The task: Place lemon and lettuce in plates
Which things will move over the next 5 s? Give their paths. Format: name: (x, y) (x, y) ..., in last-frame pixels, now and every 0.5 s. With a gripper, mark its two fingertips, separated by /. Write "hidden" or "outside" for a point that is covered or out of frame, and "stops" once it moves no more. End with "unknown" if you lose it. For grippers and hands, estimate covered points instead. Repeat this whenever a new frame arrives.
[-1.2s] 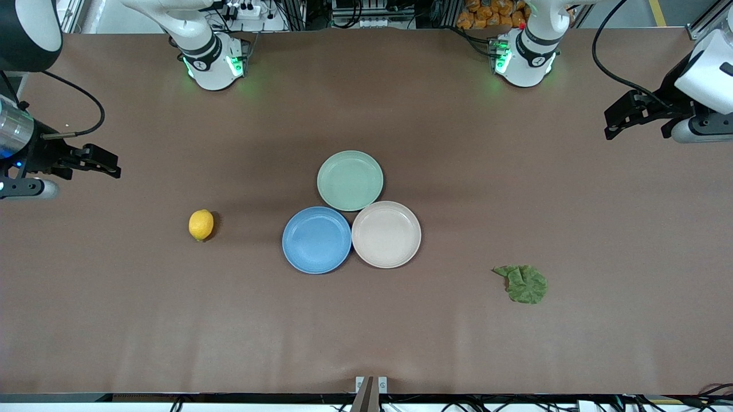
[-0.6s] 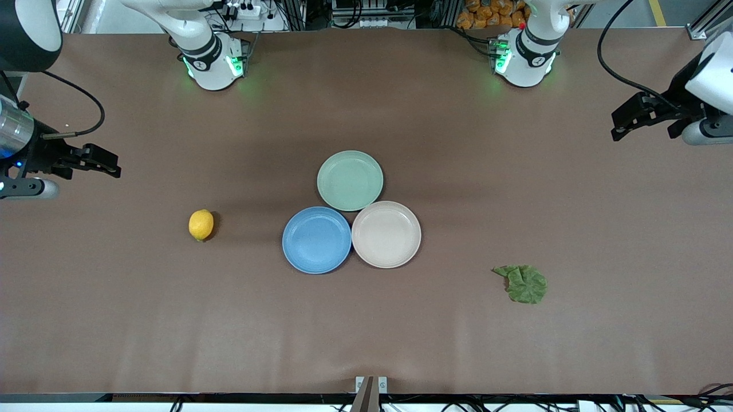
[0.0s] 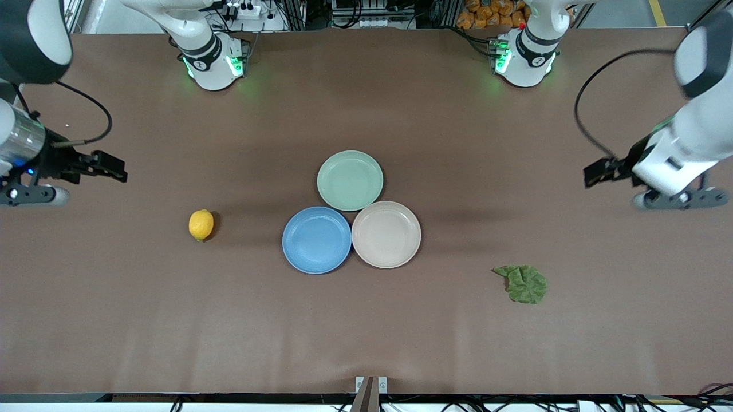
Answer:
yellow lemon: (202, 225) (202, 225) (202, 225) (202, 225) (202, 225) (209, 225) (250, 228) (291, 231) (305, 234) stops
green lettuce leaf: (522, 284) (522, 284) (522, 284) (523, 285) (525, 285) (519, 285) (473, 275) (411, 248) (392, 240) stops
robot's left gripper: (587, 185)/(630, 183) (542, 232)/(577, 231) (513, 262)/(543, 262) (511, 269)/(541, 271) (515, 273)/(532, 274) (523, 278)/(524, 279) (471, 261)/(472, 261) (402, 232)/(403, 232) (381, 226)/(398, 226) (417, 213)/(457, 209) (523, 191)/(571, 182)
robot's right gripper: (82, 180)/(125, 179) (127, 226)/(165, 224) (167, 237)/(199, 234) (184, 230)/(214, 229) (191, 227)/(218, 226) (196, 228)/(215, 228) (245, 229)/(265, 233) (284, 231)/(302, 236) (297, 233)/(317, 241) (283, 240)/(310, 250) (179, 240)/(213, 243)

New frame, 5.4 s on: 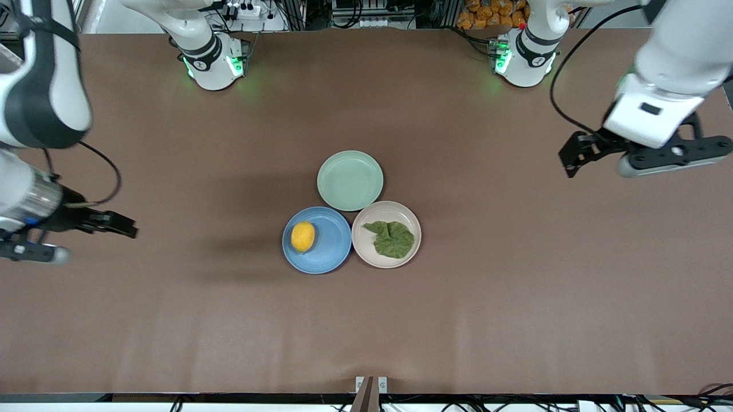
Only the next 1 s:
robot's left gripper: (570, 174)/(620, 166) (600, 168)/(650, 161) (609, 158)/(659, 151)
robot's right gripper: (96, 230)/(134, 234) (58, 216)/(104, 211) (34, 191)/(84, 184)

